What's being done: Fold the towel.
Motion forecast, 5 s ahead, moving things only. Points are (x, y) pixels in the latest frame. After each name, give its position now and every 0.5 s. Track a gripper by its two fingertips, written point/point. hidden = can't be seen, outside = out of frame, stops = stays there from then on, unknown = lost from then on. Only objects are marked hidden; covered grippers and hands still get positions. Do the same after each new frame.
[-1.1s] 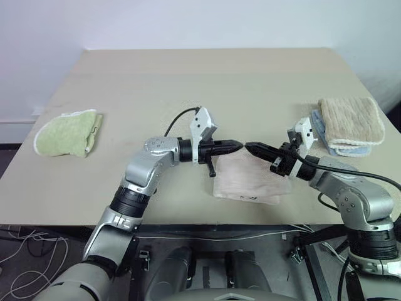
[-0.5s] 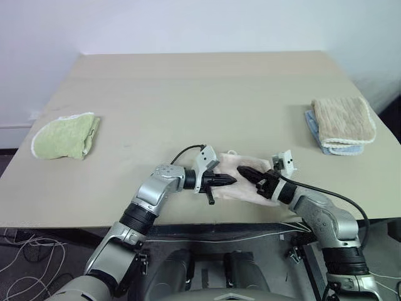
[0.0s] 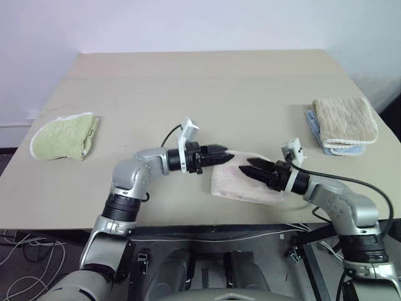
pink towel: (247, 177) (247, 177) (248, 178) (258, 179) (258, 179) (241, 164) (191, 98) (63, 46) (38, 109) (30, 94) (30, 117)
left gripper: (228, 148)/(234, 156) (227, 161)/(226, 167) (234, 170)/(226, 177) (258, 172)/(249, 184) (248, 182)/(246, 184) (234, 160)/(231, 162) (186, 92)/(184, 95) (64, 34)/(64, 39) (37, 101)/(38, 107) (18, 82)/(18, 87) (21, 112)/(21, 117)
right gripper: (239, 167)/(247, 159) (246, 167)/(256, 153) (260, 172)/(271, 152) (272, 181)/(283, 161) (276, 181)/(289, 161) (278, 177)/(293, 157) (269, 167)/(283, 148) (258, 167)/(269, 147) (253, 170)/(262, 150) (251, 174)/(259, 154) (254, 179)/(263, 159)

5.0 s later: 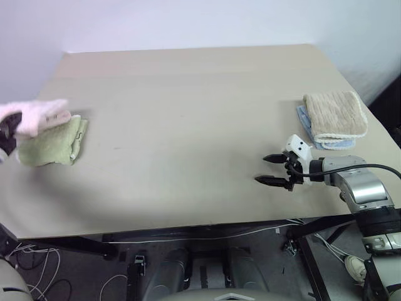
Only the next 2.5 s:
pink towel: (30, 117) (34, 128) (38, 130) (38, 136) stops
left gripper: (21, 112)/(21, 117) (27, 129)/(27, 133) (36, 130)/(36, 135) (43, 140)/(48, 161) (92, 159)/(95, 159) (154, 135)/(170, 156)
right gripper: (254, 179)/(263, 159) (255, 172)/(264, 153) (256, 177)/(266, 157) (253, 174)/(262, 154) (249, 172)/(259, 152) (252, 156)/(264, 135)

